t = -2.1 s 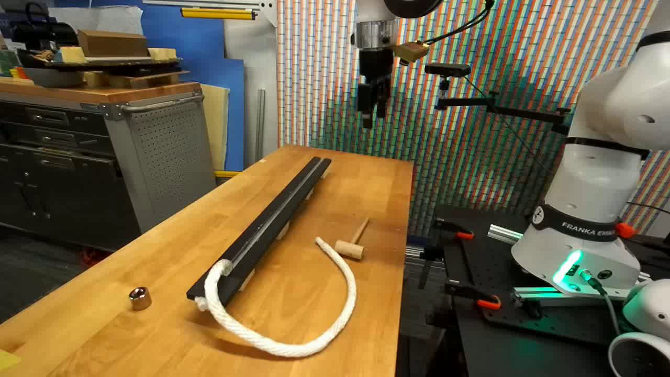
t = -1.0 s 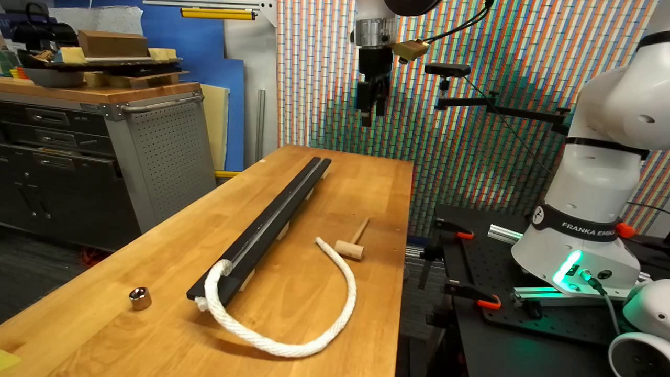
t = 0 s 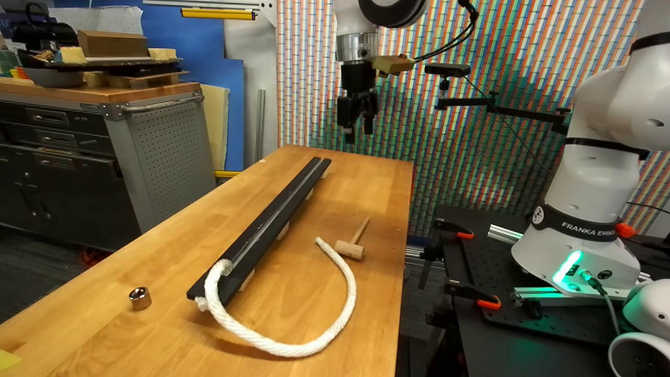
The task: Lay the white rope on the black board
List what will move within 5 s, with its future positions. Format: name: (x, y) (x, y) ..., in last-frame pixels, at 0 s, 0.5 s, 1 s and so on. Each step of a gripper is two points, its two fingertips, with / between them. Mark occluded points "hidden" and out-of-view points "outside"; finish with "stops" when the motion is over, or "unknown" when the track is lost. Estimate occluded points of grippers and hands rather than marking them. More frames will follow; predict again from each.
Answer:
white rope: (283, 311) (283, 311) (283, 311) (283, 311) (283, 311) (283, 311) (283, 311) (282, 309) (280, 302) (278, 296) (276, 285)
gripper: (368, 134)/(351, 144) (348, 152)/(329, 163) (333, 165)/(312, 177) (330, 191)/(306, 204) (335, 215)/(308, 228) (342, 234)/(316, 251) (341, 241)/(316, 260) (329, 245)/(312, 258) (319, 249)/(316, 251) (320, 238)/(317, 239) (318, 206)/(315, 207)

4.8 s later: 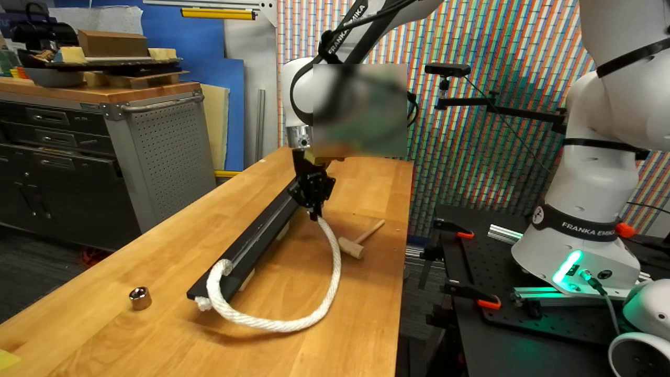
white rope: (276, 292) (276, 275) (278, 257) (279, 239) (277, 232) (273, 227) (267, 223) stops
gripper: (319, 219)/(316, 220) (318, 189)/(315, 190) (317, 172)/(314, 172) (325, 154)/(321, 154) (329, 147)/(326, 147) (326, 146)/(323, 145) (327, 146)/(324, 145) (324, 155)/(321, 154) (327, 163)/(324, 162) stops

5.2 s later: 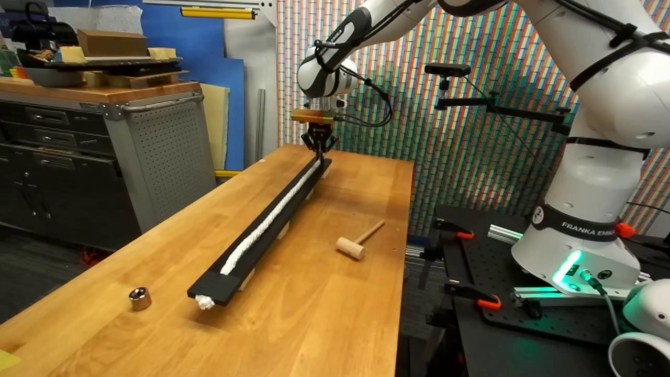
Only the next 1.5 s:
gripper: (322, 162)/(320, 162) (330, 161)/(318, 160) (336, 159)/(314, 156) (322, 155)/(298, 154)

